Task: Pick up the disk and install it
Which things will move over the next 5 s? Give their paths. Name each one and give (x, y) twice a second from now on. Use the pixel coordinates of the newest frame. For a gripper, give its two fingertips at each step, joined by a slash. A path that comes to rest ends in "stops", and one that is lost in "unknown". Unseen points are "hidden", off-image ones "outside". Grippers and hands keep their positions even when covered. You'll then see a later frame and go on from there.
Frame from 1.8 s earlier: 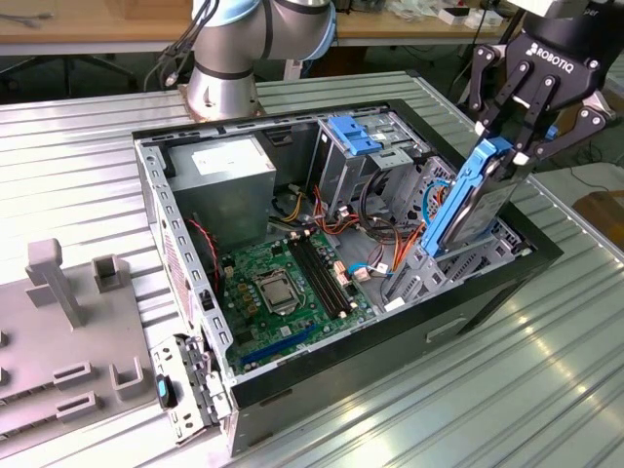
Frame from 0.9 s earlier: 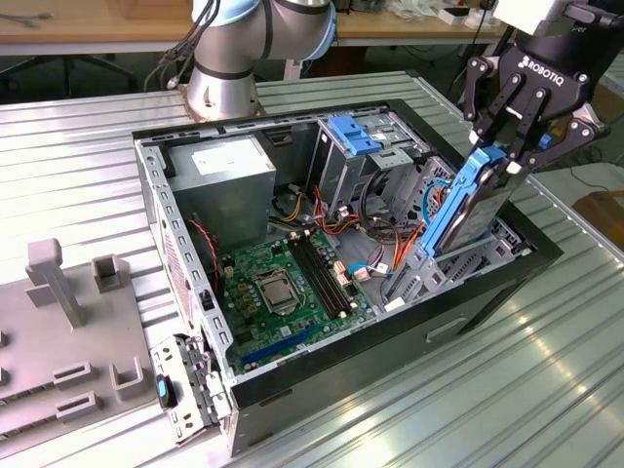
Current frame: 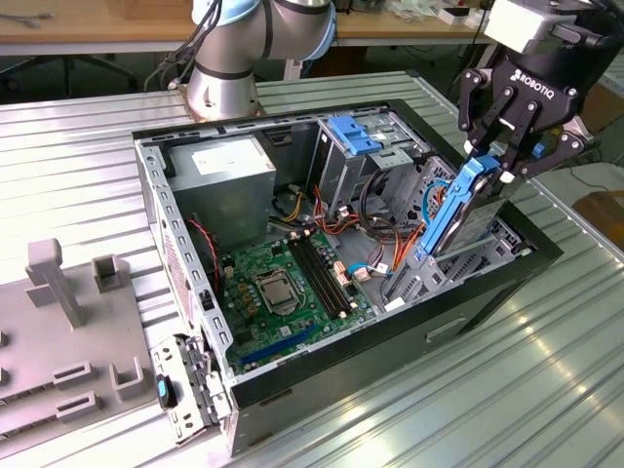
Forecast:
hard disk in blue caddy: (474, 210) (470, 216) (463, 224) (463, 224) (450, 245) (437, 266) stops
gripper: (472, 174)/(491, 190) (466, 183)/(484, 199) (461, 190)/(479, 206) (460, 193)/(478, 208) (458, 191)/(479, 210) (456, 188)/(483, 212) (456, 188)/(483, 212) (464, 198)/(472, 204) stops

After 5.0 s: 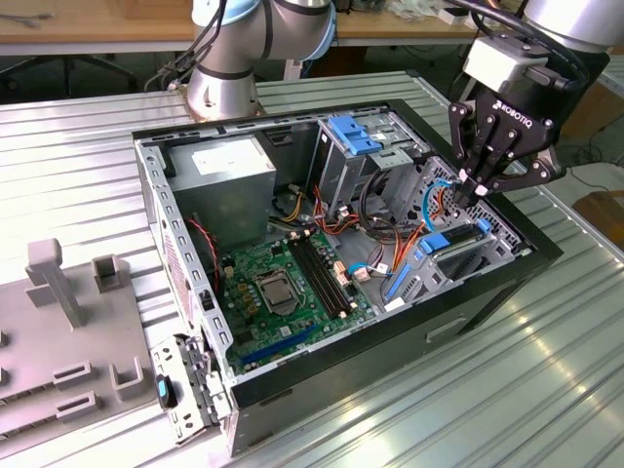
gripper: (468, 201)/(468, 201) (468, 201)/(469, 201) (473, 200)/(473, 200) (476, 199)/(477, 199) (476, 200)/(476, 200) (474, 197)/(475, 197) (475, 193)/(475, 193) (476, 191)/(476, 191) (476, 187)/(477, 188) stops

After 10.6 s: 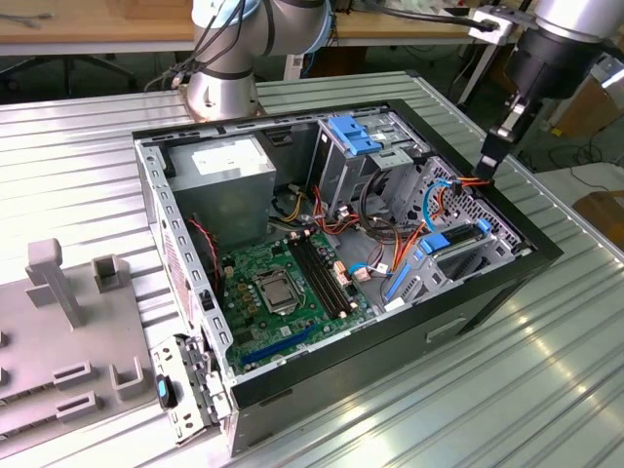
gripper: (485, 175)/(485, 176) (485, 175)/(485, 175) (485, 175)/(484, 175) (484, 176)/(484, 176) (483, 176)/(483, 176) (484, 174)/(483, 174) (489, 171)/(486, 172) (497, 169)/(481, 170) (500, 168)/(479, 169) (503, 165)/(481, 166) (507, 167)/(484, 170)

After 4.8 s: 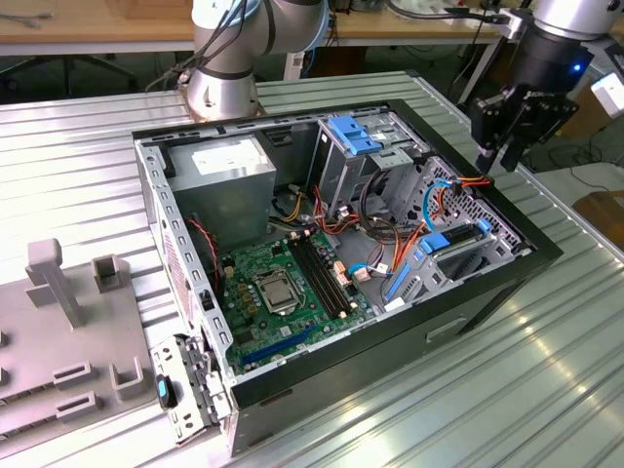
gripper: (508, 165)/(485, 167) (505, 169)/(482, 171) (502, 171)/(480, 174) (501, 172)/(480, 175) (499, 173)/(482, 176) (499, 174)/(483, 177) (496, 176)/(485, 177) stops

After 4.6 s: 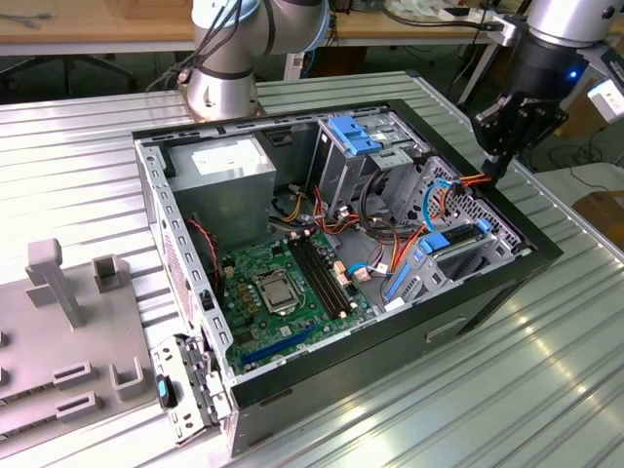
red and orange power cable: (446, 198) (442, 198) (439, 198) (436, 198) stops
gripper: (496, 173)/(491, 173) (490, 174)/(486, 175) (488, 176)/(484, 176) (487, 174)/(483, 174) (479, 176)/(475, 176) (478, 177)/(474, 176) (483, 175)/(479, 175) (483, 176)/(478, 175) (480, 176)/(475, 175) (477, 177)/(473, 175) (475, 177)/(470, 175)

